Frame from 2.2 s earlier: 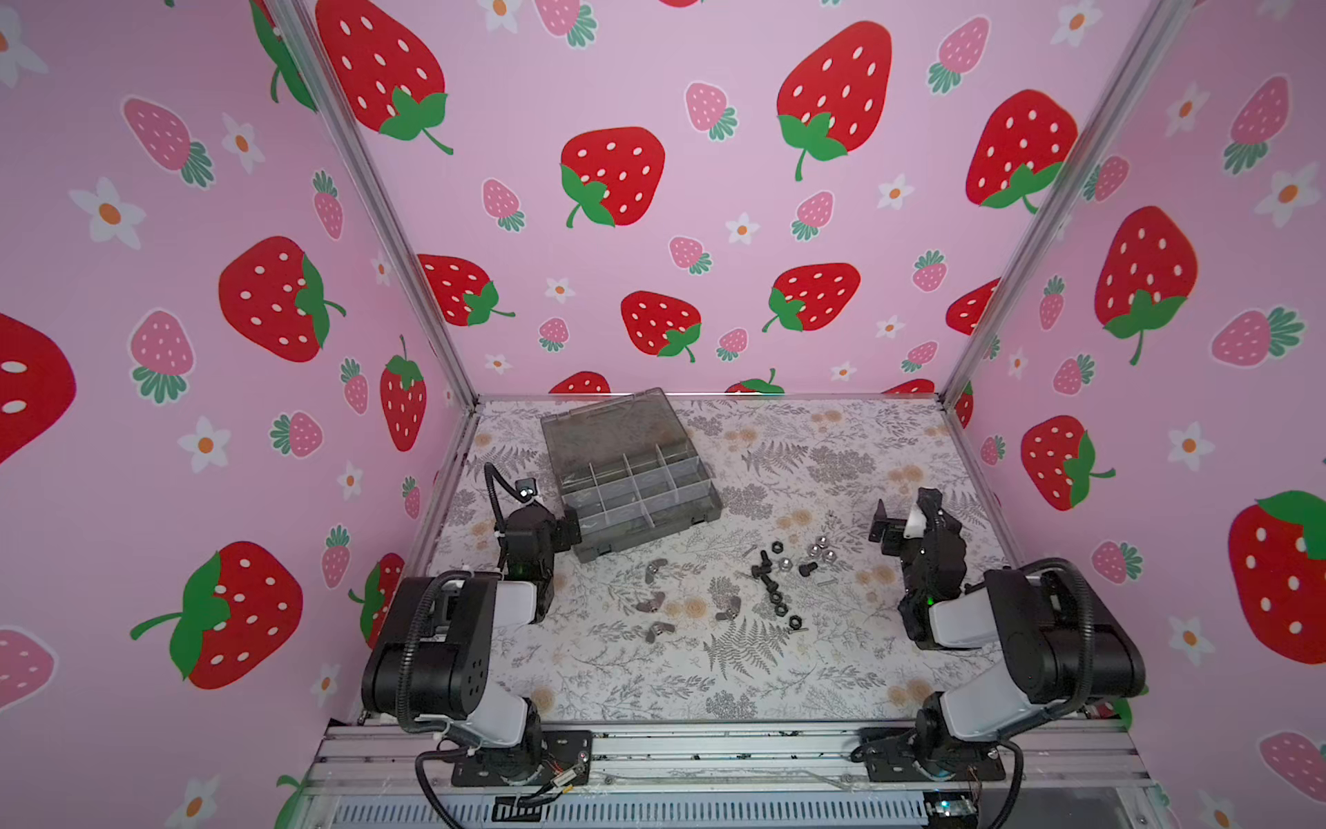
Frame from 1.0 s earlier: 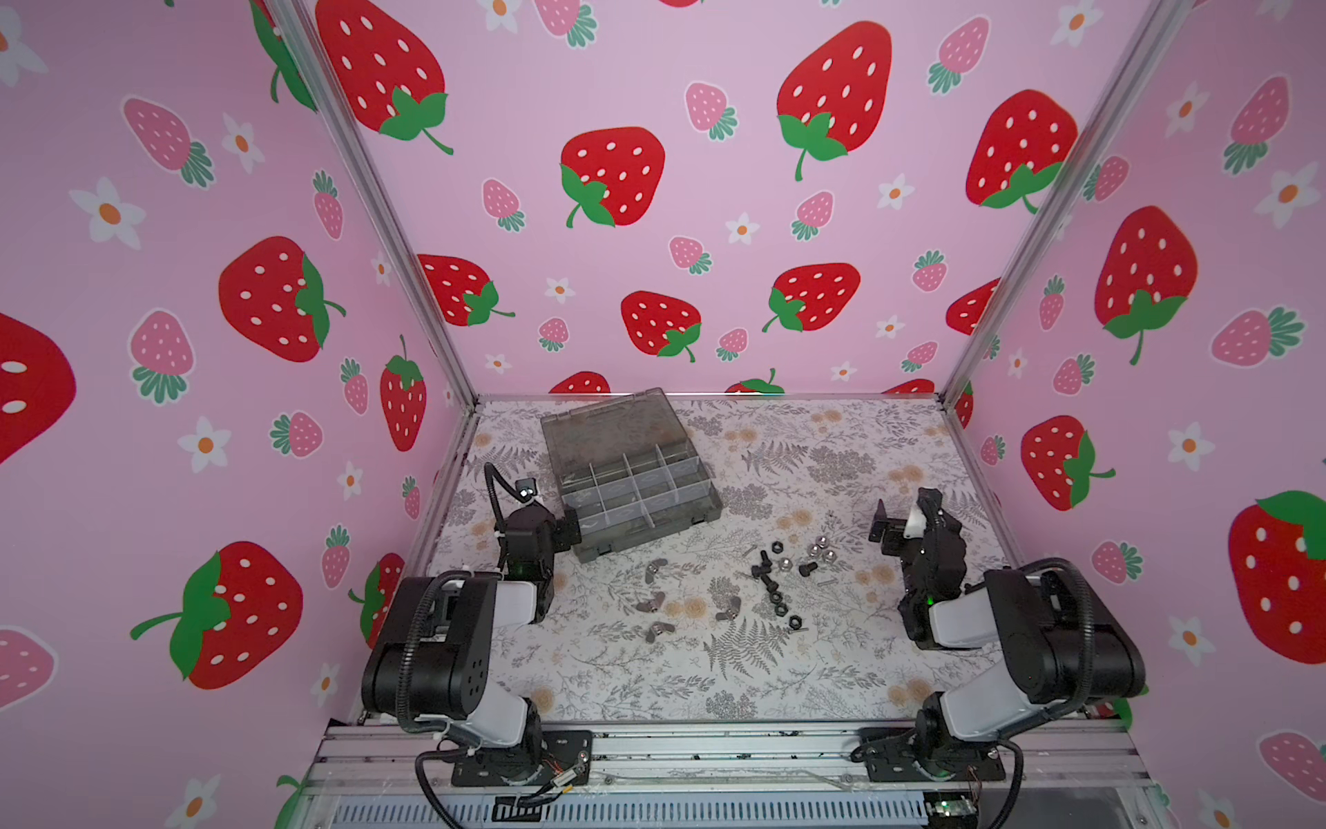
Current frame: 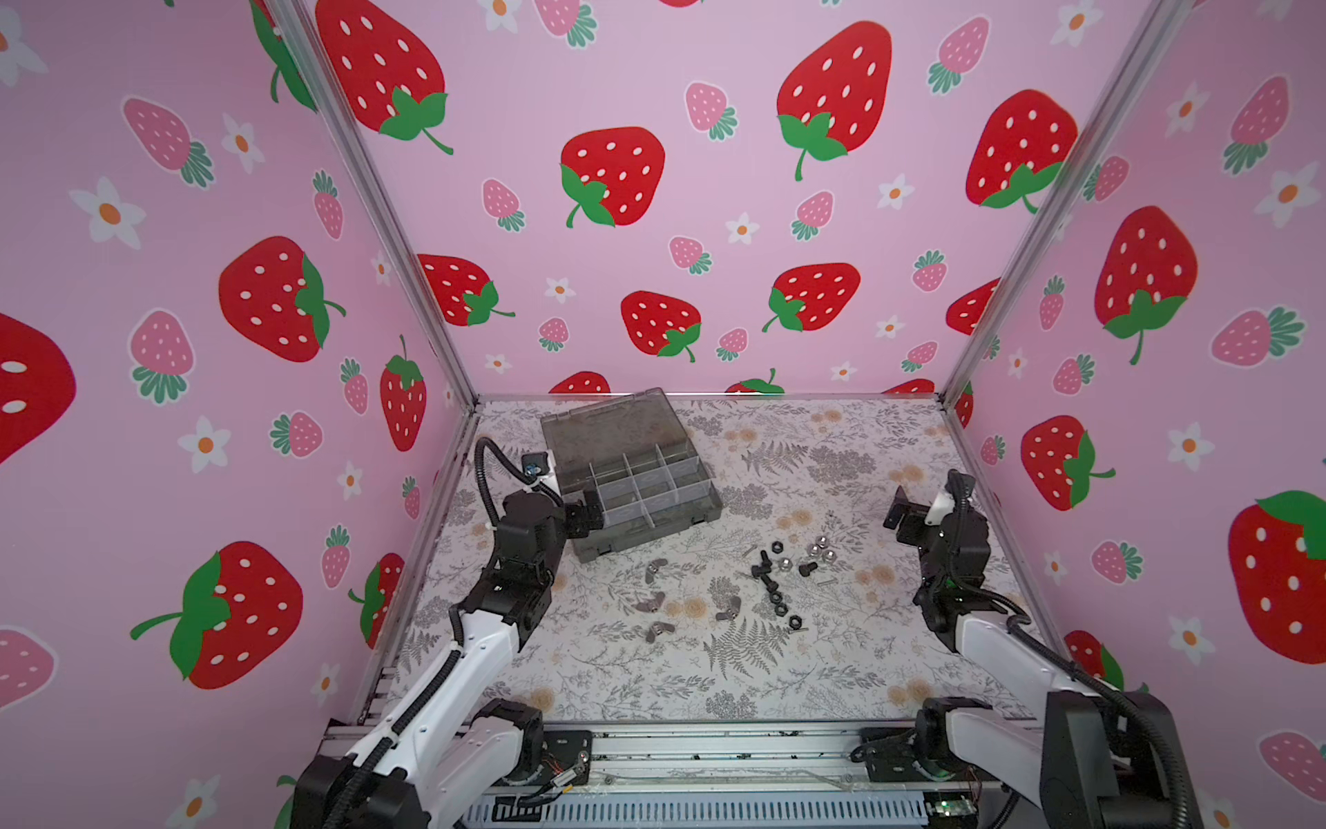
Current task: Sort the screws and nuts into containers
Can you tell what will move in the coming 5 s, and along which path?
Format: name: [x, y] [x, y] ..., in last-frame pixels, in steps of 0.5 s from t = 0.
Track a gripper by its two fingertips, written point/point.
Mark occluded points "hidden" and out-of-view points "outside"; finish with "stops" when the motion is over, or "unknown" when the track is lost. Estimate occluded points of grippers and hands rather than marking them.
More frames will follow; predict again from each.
robot's left gripper: [537, 486]/[592, 481] [631, 536]/[683, 548] [628, 545]/[681, 551] [630, 559]/[673, 571] [645, 564]/[669, 573] [651, 564]/[667, 570] [646, 571]/[663, 577] [648, 568]/[657, 570] [645, 551]/[654, 553] [617, 518]/[626, 519] [614, 522]/[623, 524]
robot's right gripper: [899, 489]/[955, 502] [899, 501]/[951, 521] [863, 525]/[912, 544] [848, 537]/[897, 558] [852, 534]/[901, 557] [850, 531]/[899, 553] [850, 531]/[899, 553] stops

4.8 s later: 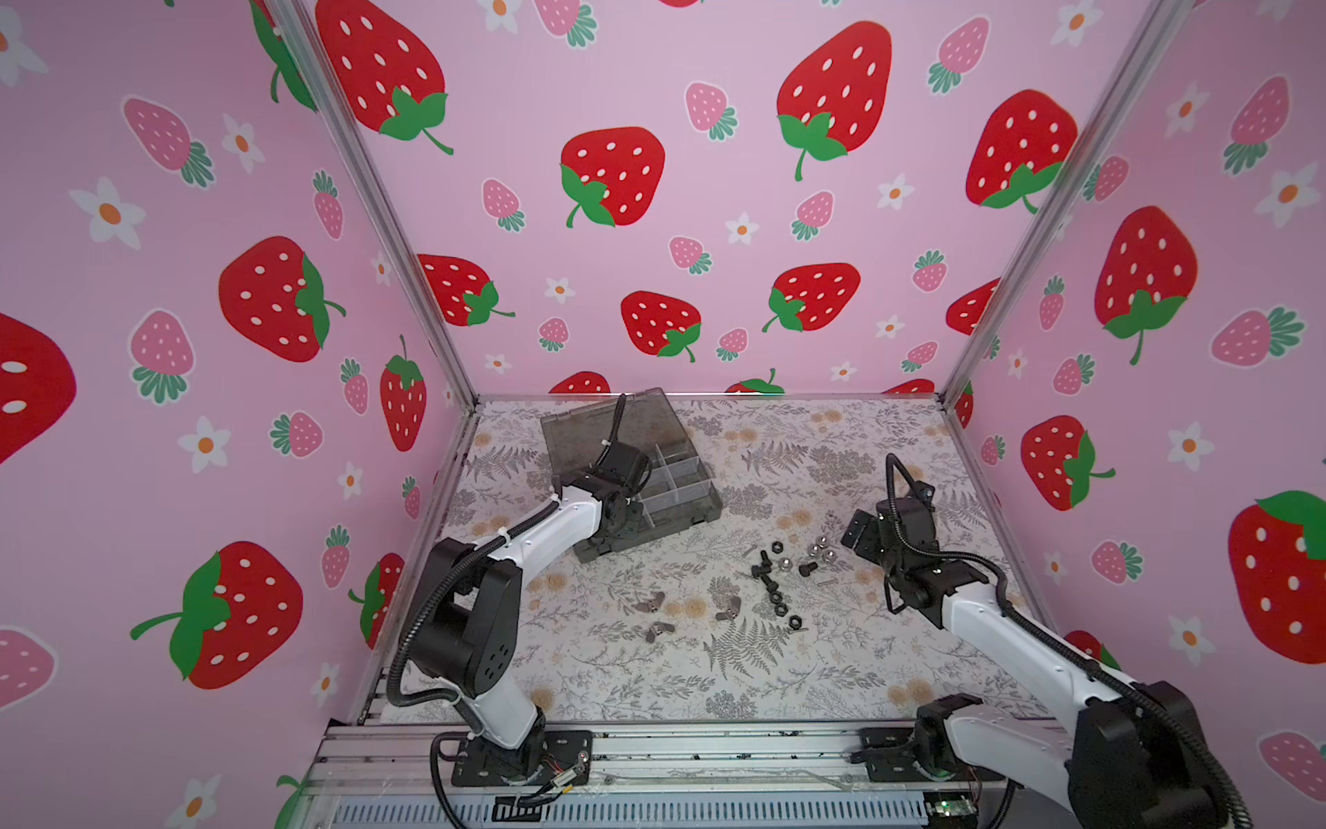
robot's left gripper: [611, 523]/[620, 524] [609, 520]/[631, 525] [627, 525]/[658, 531] [641, 599]/[672, 609] [635, 610]/[664, 620] [632, 598]/[658, 607] [633, 596]/[652, 600] [639, 602]/[655, 604] [640, 603]/[650, 605] [638, 551]/[648, 551] [623, 510]/[632, 509]

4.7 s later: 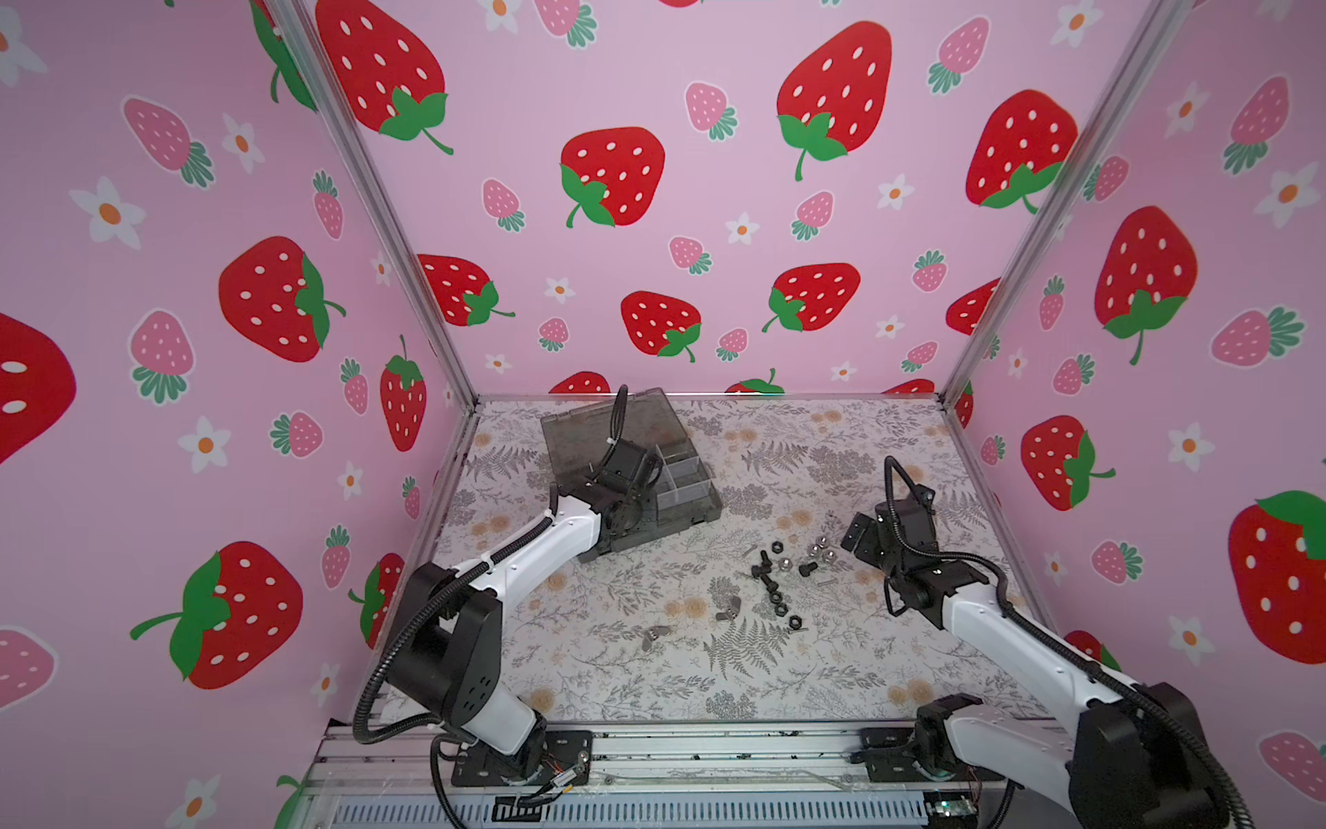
robot's left gripper: [633, 514]/[642, 513] [624, 515]/[633, 514] [622, 516]/[640, 515] [635, 546]/[656, 548] [630, 627]/[661, 637] [627, 637]/[655, 648] [639, 628]/[662, 637] [645, 629]/[662, 635] [648, 633]/[657, 637] [656, 609]/[665, 611] [641, 516]/[650, 516]

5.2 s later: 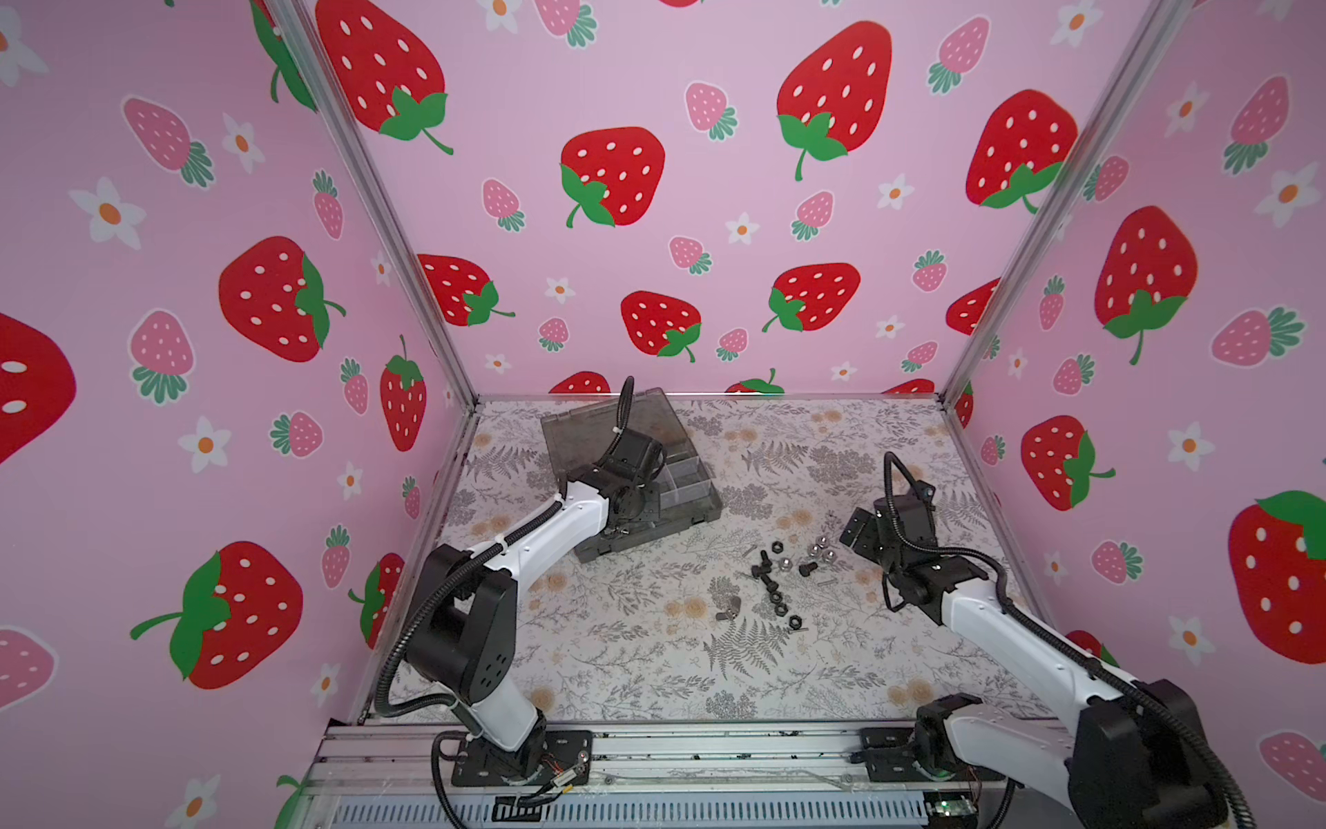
robot's left gripper: [633, 506]/[643, 506] [628, 517]/[637, 517] [626, 511]/[644, 512] [697, 555]/[724, 565] [715, 600]/[739, 614] [720, 608]/[738, 619] [723, 603]/[741, 615] [720, 608]/[734, 616] [719, 611]/[728, 617] [709, 602]/[718, 607] [645, 529]/[654, 530]

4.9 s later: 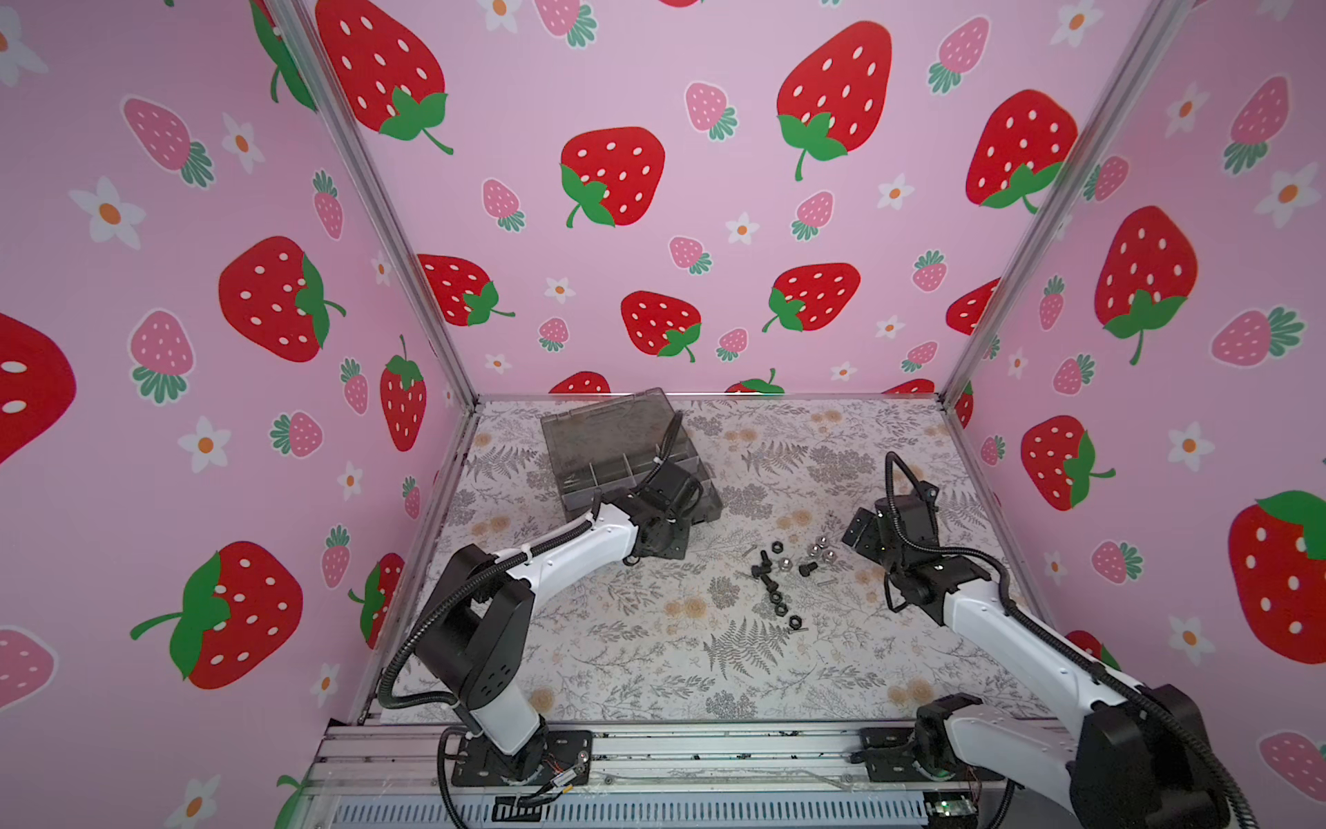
robot's left gripper: [661, 541]/[671, 542] [603, 510]/[613, 511] [593, 524]/[602, 524] [583, 524]/[604, 526] [625, 522]/[648, 523] [747, 552]/[767, 562] [761, 551]/[774, 563] [760, 559]/[773, 571] [754, 561]/[765, 573] [751, 559]/[758, 566] [744, 558]/[753, 568]

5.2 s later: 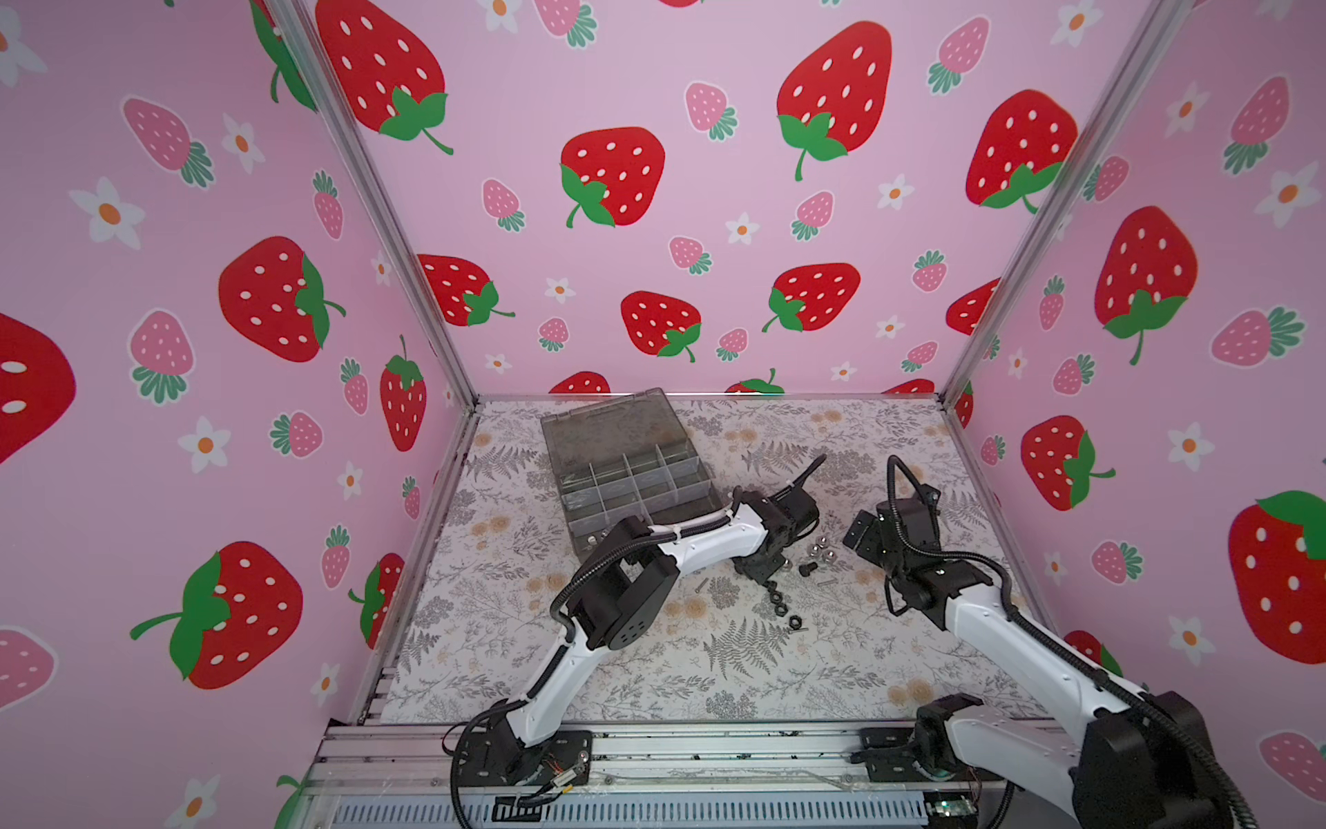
robot's left gripper: [743, 558]/[752, 568] [746, 560]/[750, 566] [739, 566]/[743, 572] [730, 562]/[735, 567] [699, 507]/[704, 511] [674, 489]/[680, 492] [675, 489]/[685, 496] [700, 507]/[711, 515] [743, 539]/[756, 547] [761, 543]/[773, 549] [764, 548]/[772, 553]

